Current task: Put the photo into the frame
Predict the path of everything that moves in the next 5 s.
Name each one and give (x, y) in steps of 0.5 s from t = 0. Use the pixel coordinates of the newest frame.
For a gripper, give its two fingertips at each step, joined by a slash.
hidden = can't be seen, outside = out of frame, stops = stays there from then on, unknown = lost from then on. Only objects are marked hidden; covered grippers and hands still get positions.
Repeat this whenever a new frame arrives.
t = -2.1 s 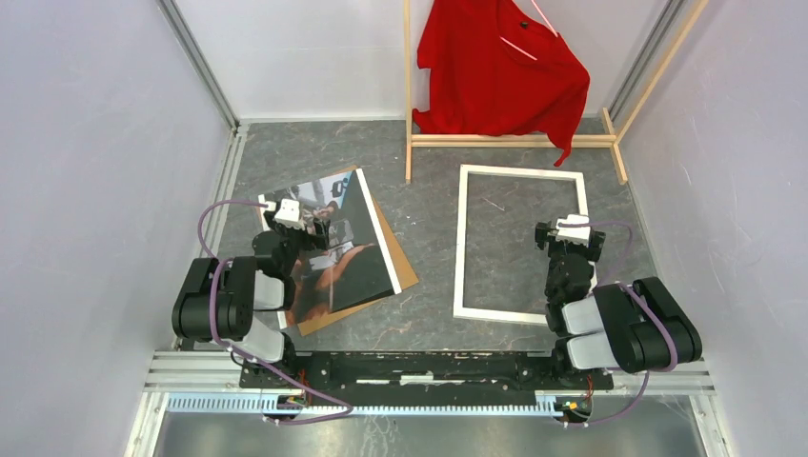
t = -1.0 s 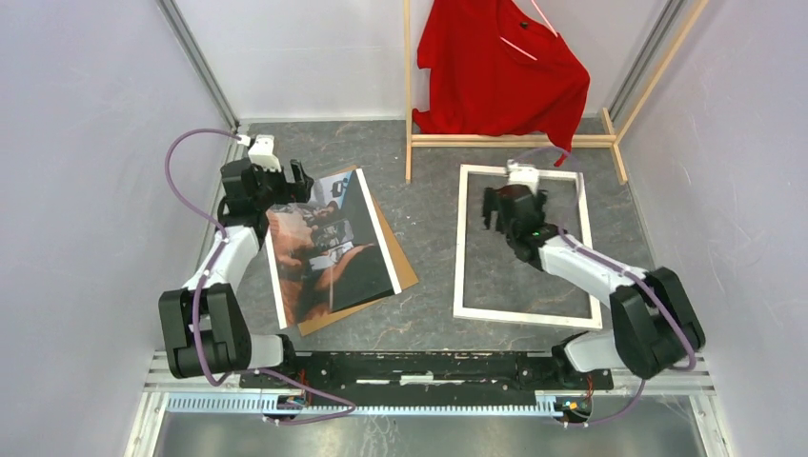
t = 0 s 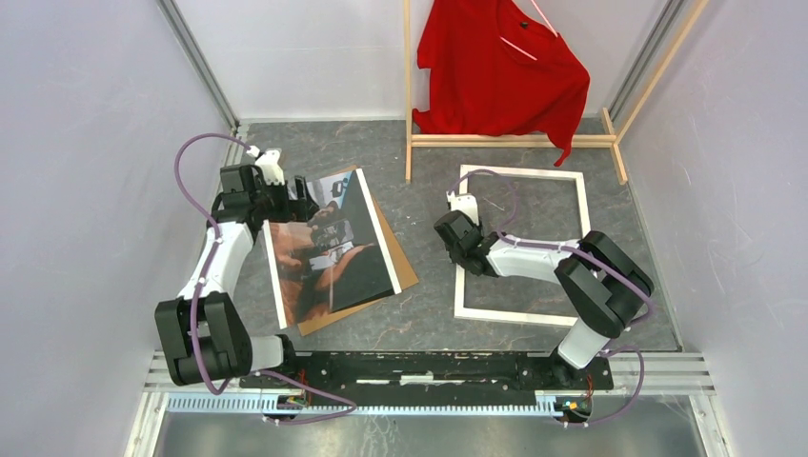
wooden picture frame: (524, 245) (503, 232) (484, 224) (466, 217) (447, 211) (456, 209) (473, 208) (484, 213) (495, 218) (485, 231) (482, 244)
robot's left gripper: (288, 206)/(317, 207) (318, 208)/(346, 216) (340, 202)/(367, 214) (370, 180)/(397, 198) (389, 162)/(418, 181) (415, 154)/(444, 174) (429, 153)/(457, 173) (418, 170)/(445, 189) (394, 198)/(420, 218) (380, 205)/(404, 227) (383, 205)/(405, 227)
robot's right gripper: (457, 249)/(472, 247) (455, 247)/(456, 247) (425, 216)/(429, 217) (410, 199)/(413, 201) (420, 182)/(432, 196) (441, 168)/(464, 175) (460, 186)/(481, 186) (510, 178)/(519, 178) (529, 192)/(539, 192) (537, 222)/(546, 221) (543, 241)/(551, 240)

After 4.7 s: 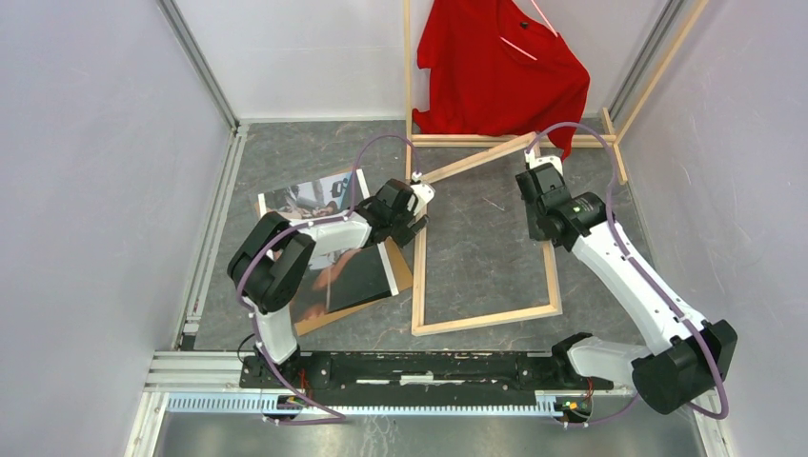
photo print with white borders: (324, 246) (321, 247) (318, 247) (318, 247) (318, 247) (318, 247) (318, 247) (315, 250) (307, 258) stops
brown backing board: (332, 249) (328, 249) (326, 249) (326, 249) (326, 249) (326, 249) (326, 249) (322, 251) (314, 258) stops
clear plastic sheet: (324, 246) (321, 247) (318, 247) (318, 247) (318, 247) (318, 247) (318, 247) (315, 250) (307, 256) stops
robot's left gripper: (382, 208)/(405, 230) (385, 206)/(407, 229) (383, 206)/(405, 228) (392, 213)/(412, 236) (360, 169)/(387, 188) (236, 193)/(271, 198) (206, 227)/(242, 230) (199, 242)/(234, 245) (205, 240)/(239, 243) (203, 228)/(236, 230) (207, 229)/(237, 231)
robot's right gripper: (541, 229)/(550, 228) (545, 252)/(552, 251) (542, 258)/(550, 256) (531, 254)/(559, 251) (487, 228)/(521, 224) (383, 231)/(408, 221) (381, 258)/(405, 248) (368, 293)/(390, 281) (371, 278)/(395, 270) (361, 216)/(384, 213) (353, 188)/(374, 187)

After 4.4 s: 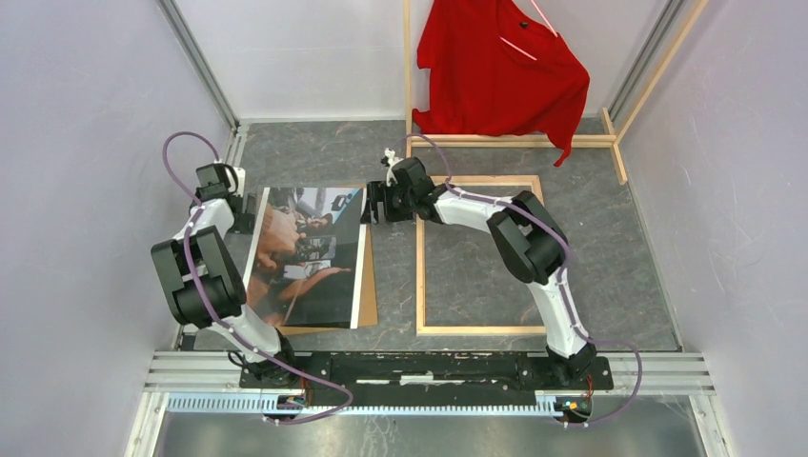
clear plastic sheet: (307, 256) (306, 256) (305, 256) (304, 256) (304, 256) (304, 256) (304, 256) (304, 256) (304, 256) (307, 257) (424, 250)
robot's left gripper: (206, 229)/(240, 231) (206, 230)/(237, 233) (216, 223)/(246, 227) (217, 223)/(247, 226) (218, 222)/(247, 226) (218, 222)/(247, 226) (218, 222)/(247, 226) (218, 222)/(247, 226) (218, 222)/(247, 226) (217, 223)/(248, 227) (249, 193)/(281, 203)
robot's right gripper: (363, 220)/(386, 217) (353, 191)/(375, 189) (350, 180)/(369, 180) (346, 179)/(362, 180) (342, 175)/(358, 175) (341, 177)/(353, 178) (348, 197)/(357, 198) (339, 195)/(348, 195) (345, 224)/(353, 224) (340, 219)/(340, 219) (435, 173)/(435, 173)

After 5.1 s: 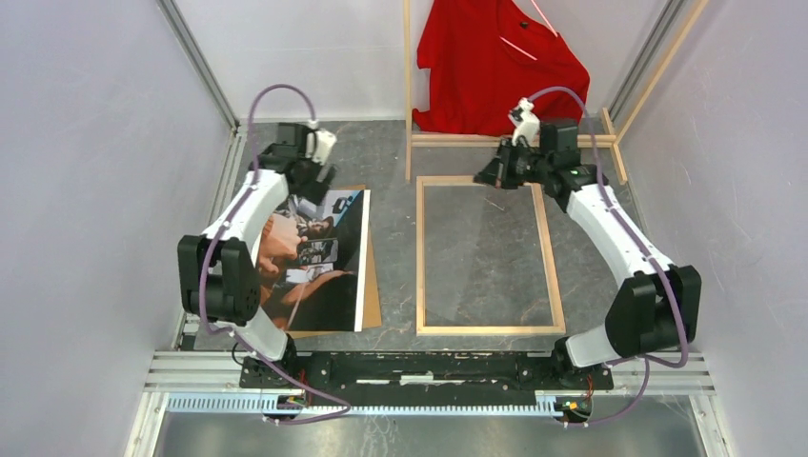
clear plastic sheet: (470, 247) (475, 250) (480, 252) (482, 254) (482, 254) (482, 254) (481, 253) (476, 246) (472, 235) (479, 229) (484, 223)
robot's left gripper: (285, 180)/(315, 196) (331, 192)/(355, 213) (341, 198)/(364, 220) (344, 204)/(365, 227) (351, 206)/(372, 229) (354, 211)/(374, 234) (359, 214)/(378, 237) (362, 217)/(381, 240) (365, 206)/(386, 227) (400, 222)/(422, 238) (411, 231)/(424, 242)
robot's right gripper: (474, 179)/(474, 179) (499, 218)/(508, 219) (500, 249)/(527, 254) (487, 279)/(510, 289) (474, 288)/(491, 298) (472, 289)/(485, 301) (471, 278)/(480, 287) (473, 263)/(475, 266) (504, 229)/(504, 229) (528, 219)/(528, 219) (526, 221)/(526, 221)

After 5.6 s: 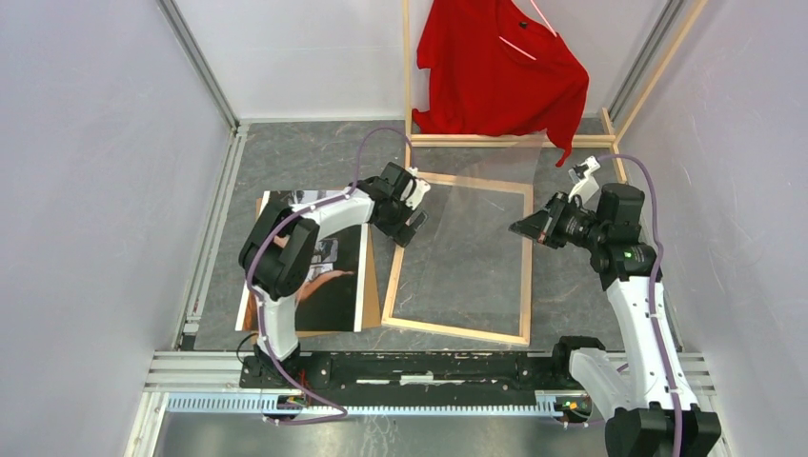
clear plastic sheet: (471, 225) (463, 217) (452, 235) (453, 250) (460, 251) stops
robot's left gripper: (385, 224)/(407, 242) (353, 179)/(379, 192) (342, 200)/(369, 210) (350, 208)/(376, 220) (353, 211)/(378, 223) stops
robot's right gripper: (511, 225)/(511, 225) (498, 207)/(498, 207) (488, 250)/(488, 250) (495, 258)/(495, 258) (501, 256)/(501, 256) stops

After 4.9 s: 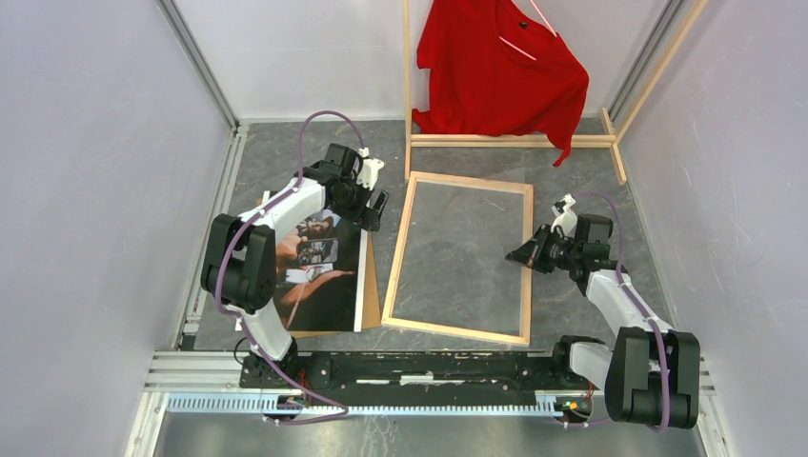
robot's left gripper: (353, 215)/(378, 228) (354, 217)/(378, 231) (355, 218)/(379, 232) (355, 219)/(379, 233) (356, 220)/(380, 235) (356, 220)/(380, 235) (357, 221)/(381, 236) (363, 227)/(385, 242) stops
robot's right gripper: (507, 255)/(507, 255) (505, 254)/(505, 254) (502, 250)/(517, 256) (504, 252)/(525, 259) (499, 256)/(522, 261) (498, 251)/(527, 256) (499, 252)/(529, 256) (497, 255)/(525, 259) (496, 255)/(523, 260) (491, 258)/(518, 262) (487, 238)/(514, 242)

